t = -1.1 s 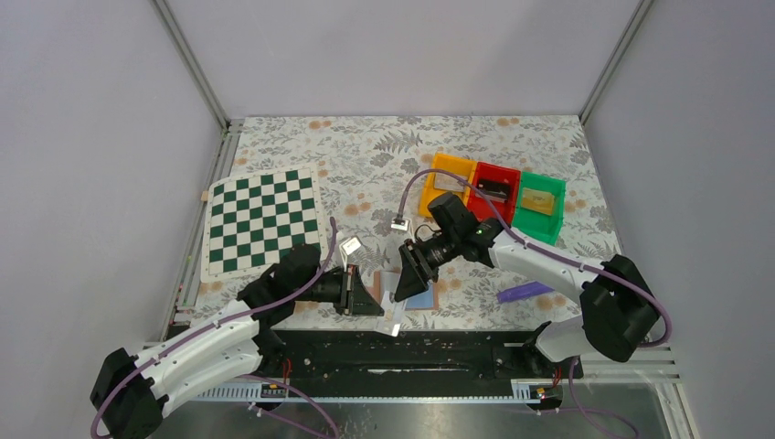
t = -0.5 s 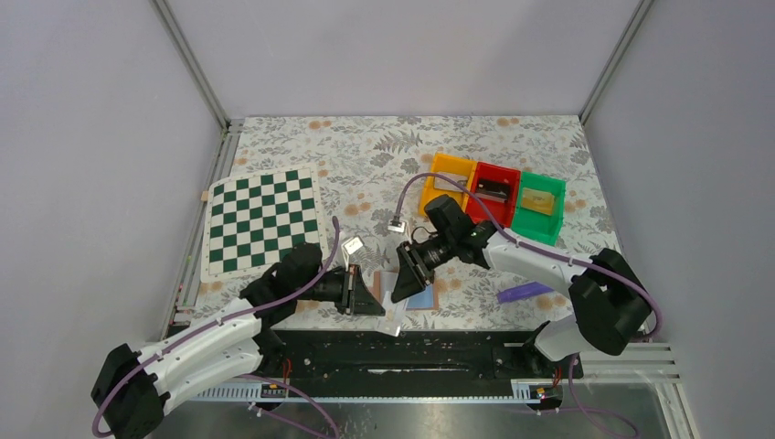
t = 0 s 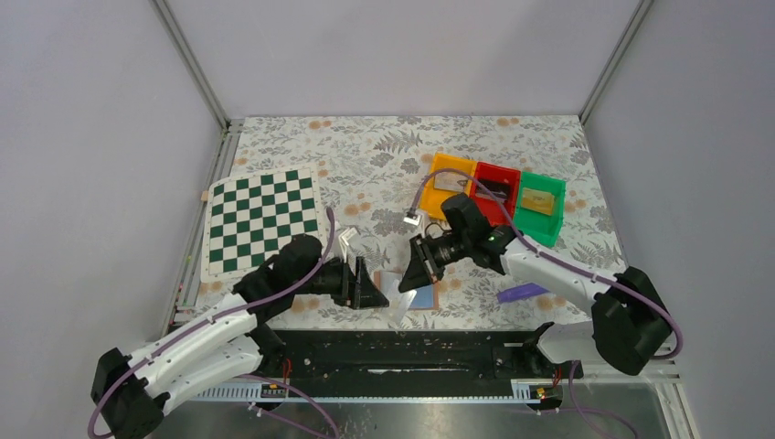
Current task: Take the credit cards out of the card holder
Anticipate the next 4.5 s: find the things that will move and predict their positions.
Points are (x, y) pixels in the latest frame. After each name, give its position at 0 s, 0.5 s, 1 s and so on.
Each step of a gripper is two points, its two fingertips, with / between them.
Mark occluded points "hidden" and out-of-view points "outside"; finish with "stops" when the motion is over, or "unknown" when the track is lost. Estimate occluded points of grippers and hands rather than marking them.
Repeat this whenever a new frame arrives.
silver credit card: (401, 308) (437, 223) (448, 190) (453, 178) stops
robot's left gripper: (375, 297)/(388, 302) (339, 262)/(367, 273) (327, 262)/(357, 273) (325, 263)/(356, 273) (324, 263)/(355, 273) (323, 262)/(354, 272) (321, 261)/(353, 271) (319, 261)/(351, 270) (321, 253)/(349, 260) (325, 259)/(353, 262)
robot's right gripper: (400, 289)/(400, 289) (446, 214)/(446, 214) (458, 170)/(458, 170) (452, 166)/(452, 166) (458, 165)/(459, 165) (454, 160)/(459, 164) (466, 157)/(477, 166) (461, 182)/(475, 188) (464, 244)/(495, 240) (476, 264)/(508, 261)

